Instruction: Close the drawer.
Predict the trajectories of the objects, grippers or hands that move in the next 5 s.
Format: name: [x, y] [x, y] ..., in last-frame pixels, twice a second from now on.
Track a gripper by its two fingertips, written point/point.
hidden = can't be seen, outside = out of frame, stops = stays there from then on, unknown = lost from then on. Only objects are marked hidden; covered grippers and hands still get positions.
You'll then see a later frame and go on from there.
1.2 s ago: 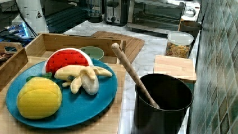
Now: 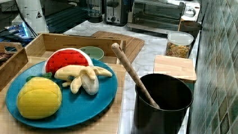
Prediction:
wooden drawer: [76, 54] [76, 54] [76, 54] [76, 54] [76, 54] [76, 55] [75, 55] [74, 58] [70, 69] hidden hidden
light green bowl: [91, 55] [91, 55] [91, 55] [91, 55] [91, 55] [91, 56] [90, 56] [89, 59] [87, 63] hidden hidden
robot gripper: [128, 11]/[129, 11] [121, 18]/[123, 17] [115, 25]/[116, 24] [108, 31]/[109, 30] [97, 36]/[99, 35] [91, 38]/[93, 37] [88, 39]/[89, 38] [85, 42]/[86, 40] [79, 52]/[81, 50] [74, 58]/[76, 57] [72, 61]/[73, 59]

